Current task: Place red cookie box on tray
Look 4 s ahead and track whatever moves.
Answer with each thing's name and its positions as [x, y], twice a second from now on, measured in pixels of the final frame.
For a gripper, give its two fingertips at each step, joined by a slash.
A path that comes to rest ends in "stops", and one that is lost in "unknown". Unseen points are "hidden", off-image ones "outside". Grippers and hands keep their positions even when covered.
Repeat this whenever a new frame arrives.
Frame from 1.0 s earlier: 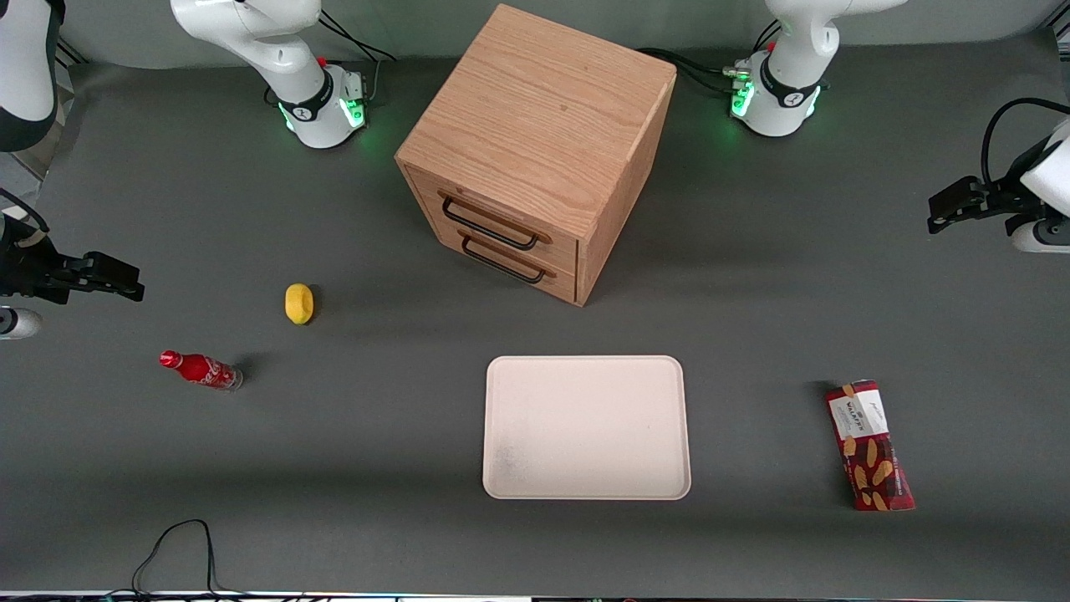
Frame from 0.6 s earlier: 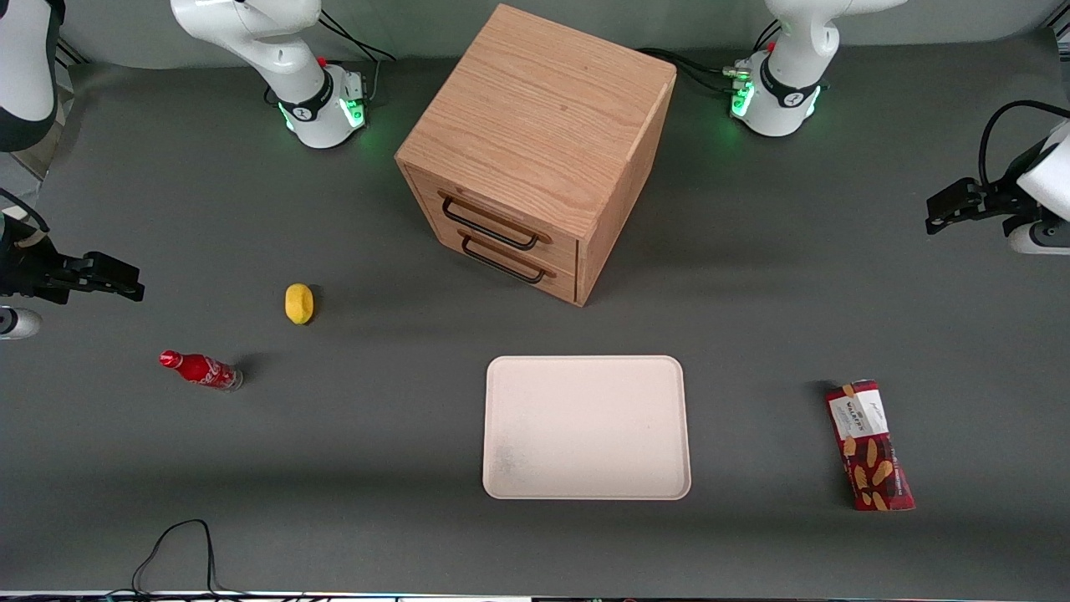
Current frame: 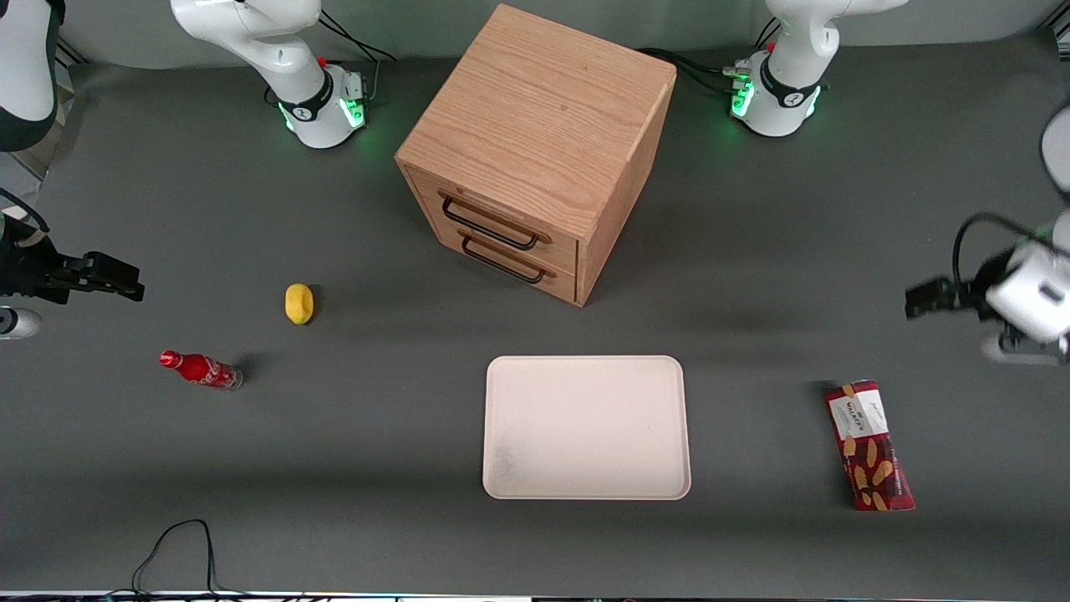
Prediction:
red cookie box: [869, 447] [869, 447] [869, 447] [825, 435] [780, 423] [732, 414] [668, 419] stops
gripper: [910, 312]/[978, 315] [892, 428]/[952, 428] [846, 451]/[892, 448] [863, 454]/[872, 454] [855, 444]/[862, 444] [719, 421]/[725, 422] [665, 425]/[671, 425] [657, 429]/[687, 430] [732, 407]/[790, 402]

